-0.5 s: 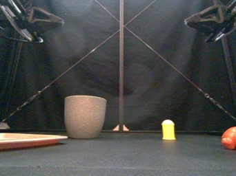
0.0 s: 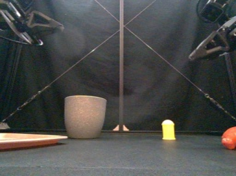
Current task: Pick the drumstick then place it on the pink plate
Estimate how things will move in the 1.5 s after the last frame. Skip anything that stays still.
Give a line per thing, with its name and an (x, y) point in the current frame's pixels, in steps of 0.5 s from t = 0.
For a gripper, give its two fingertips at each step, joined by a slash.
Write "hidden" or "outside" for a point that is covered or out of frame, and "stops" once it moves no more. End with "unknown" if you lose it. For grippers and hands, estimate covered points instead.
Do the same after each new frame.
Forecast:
right gripper: (190, 58)/(192, 58) (196, 70)/(210, 62) (200, 91)/(217, 86) (217, 117)/(235, 111)

